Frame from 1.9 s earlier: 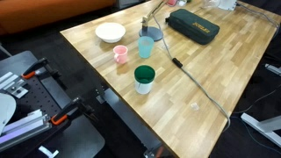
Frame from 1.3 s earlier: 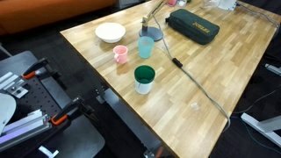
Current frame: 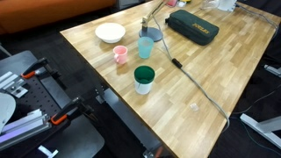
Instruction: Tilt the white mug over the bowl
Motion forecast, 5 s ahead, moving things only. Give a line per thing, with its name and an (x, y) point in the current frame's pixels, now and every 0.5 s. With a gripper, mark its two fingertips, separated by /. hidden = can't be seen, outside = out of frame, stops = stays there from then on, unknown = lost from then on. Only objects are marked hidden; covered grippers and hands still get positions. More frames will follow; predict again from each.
gripper: outside outside outside outside outside (87, 1)/outside (114, 21)/(127, 5) (115, 21)/(127, 5) (125, 40)/(140, 27) (130, 58)/(146, 49) (130, 57)/(147, 48)

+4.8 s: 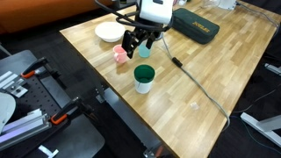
white mug with green insert: (144, 79) (144, 79) (146, 80) (148, 80) (151, 80) (154, 80) (155, 76) (153, 68) (146, 62) (139, 57) (139, 56)
gripper: (131, 57)/(147, 48) (129, 60)/(146, 51) (131, 70)/(147, 62) (135, 76)/(151, 69) (140, 74)/(148, 71) (143, 73)/(144, 72) (143, 72)/(144, 72) (141, 59)/(142, 58) (130, 51)/(132, 50) (118, 57)/(119, 56) (118, 57)/(119, 55)

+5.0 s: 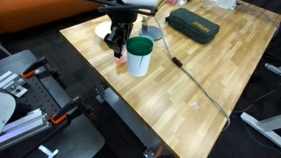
white mug with green insert: (139, 56) (133, 43) (127, 37) (122, 30) (116, 24) (109, 21) (102, 19) (99, 18) (99, 19) stops
gripper: (118, 57)/(119, 55) (114, 47)/(114, 46) (104, 38)/(104, 37) (105, 37)/(105, 36) (100, 32)/(99, 32) (88, 32)/(87, 31) (87, 26)/(85, 26) (89, 25)/(87, 25) (89, 25)/(87, 25) (90, 28)/(88, 28) (90, 25)/(88, 25)

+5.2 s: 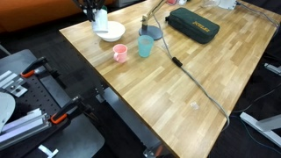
white mug with green insert: (100, 19) (105, 19) (110, 19) (113, 19) (114, 18) (115, 17) (116, 17) (116, 16) (110, 19) (104, 20) (95, 18)
gripper: (93, 20)/(91, 21) (101, 15)/(99, 15) (109, 12)/(107, 12) (111, 10)/(109, 10) (113, 7)/(111, 8) (114, 4)/(112, 5) (114, 5)/(112, 5) (116, 3)/(114, 4) (105, 15)/(103, 15) (98, 20)/(97, 20) (86, 21)/(84, 20)

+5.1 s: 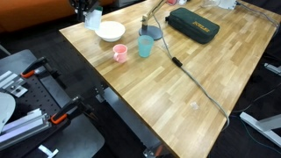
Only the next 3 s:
white mug with green insert: (93, 18) (91, 25) (97, 37) (101, 43) stops
gripper: (82, 22)/(80, 21) (76, 33)/(74, 32) (81, 46)/(80, 45) (86, 51)/(84, 50) (89, 48)/(85, 45) (89, 45)/(76, 37) (85, 31)/(69, 21)

